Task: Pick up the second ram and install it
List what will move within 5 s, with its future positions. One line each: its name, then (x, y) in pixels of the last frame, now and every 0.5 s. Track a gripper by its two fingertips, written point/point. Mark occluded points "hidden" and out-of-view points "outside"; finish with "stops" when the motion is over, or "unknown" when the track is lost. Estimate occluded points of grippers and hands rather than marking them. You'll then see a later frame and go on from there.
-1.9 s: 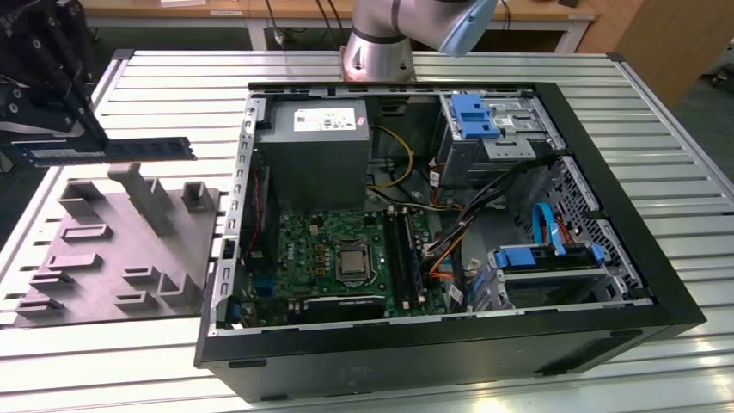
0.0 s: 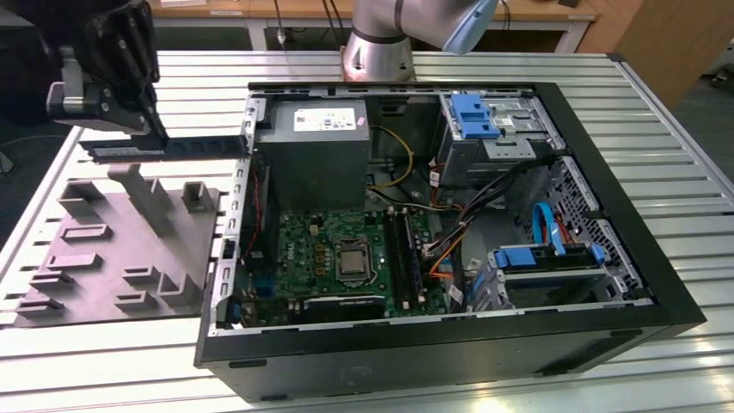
blue RAM stick: (165, 149) (186, 148) (206, 148) (227, 147) (249, 146) (270, 146) (292, 145) (313, 145) (335, 144) (354, 143) (362, 143)
gripper: (158, 154)/(158, 156) (178, 154)/(178, 155) (199, 153)/(198, 155) (220, 152)/(220, 154) (243, 152)/(243, 153) (265, 151)/(265, 152) (286, 150)/(286, 152) (307, 150)/(307, 151) (328, 149)/(328, 150) (346, 148)/(346, 150) (357, 148)/(357, 149)

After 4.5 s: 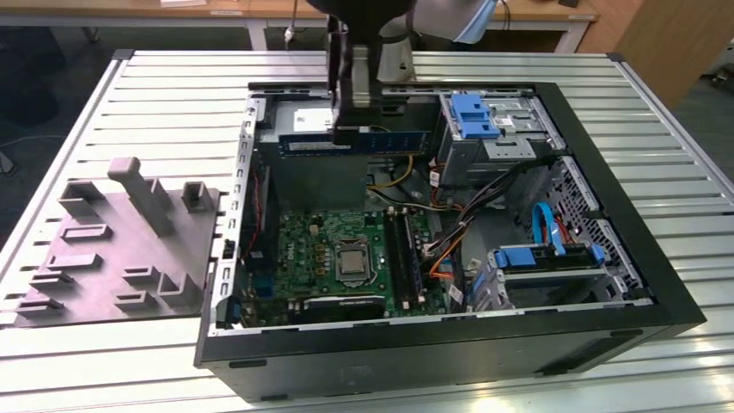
blue RAM stick: (354, 143) (362, 143) (367, 144) (367, 144) (368, 144) (368, 144) (368, 146) (368, 151) (367, 155) (367, 159) (367, 164)
gripper: (346, 148)/(346, 150) (357, 148)/(357, 149) (358, 148)/(358, 149) (358, 148)/(358, 149) (358, 146)/(358, 148) (358, 147)/(358, 149) (358, 150)/(358, 152) (358, 154)/(358, 156) (358, 158)/(358, 160) (358, 163)/(358, 165) (358, 169)/(359, 170)

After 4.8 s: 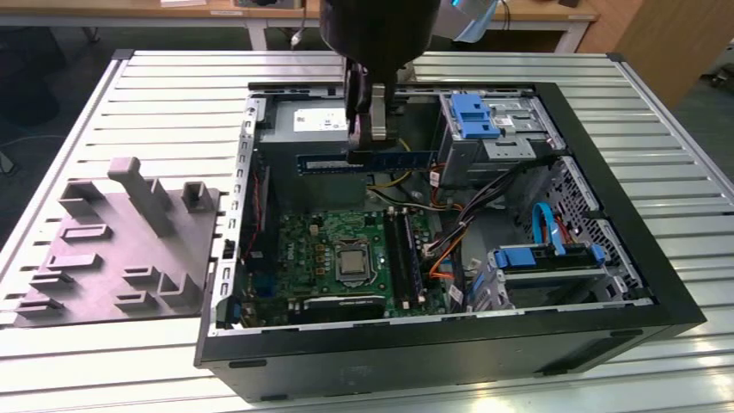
blue RAM stick: (367, 162) (367, 168) (366, 174) (366, 180) (366, 186) (366, 192) stops
gripper: (358, 167)/(359, 168) (358, 172)/(359, 174) (359, 178)/(359, 180) (359, 184)/(359, 185) (359, 189)/(359, 191) (359, 194)/(359, 196) stops

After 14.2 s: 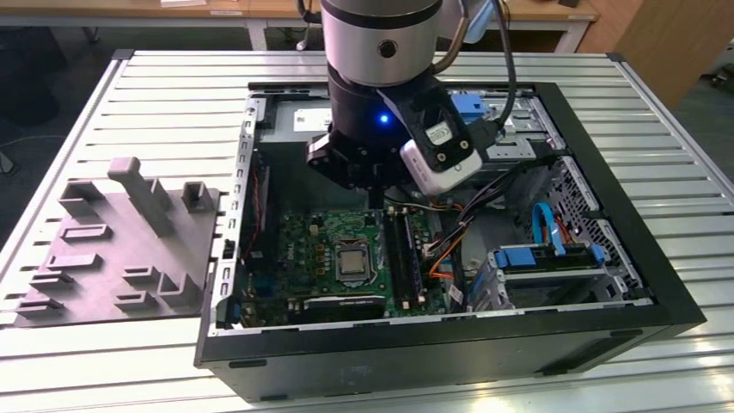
blue RAM stick: (376, 203) (378, 206) (380, 208) (382, 211) (384, 213) (388, 215) (393, 218) (395, 221) (397, 224) (399, 228) (400, 231)
gripper: (378, 208)/(376, 208) (379, 209)/(378, 209) (383, 211)/(381, 211) (384, 214)/(382, 214) (385, 216)/(384, 216) (388, 218)/(387, 218) (392, 219)/(391, 219) (395, 222)/(393, 222) (396, 225)/(394, 225) stops

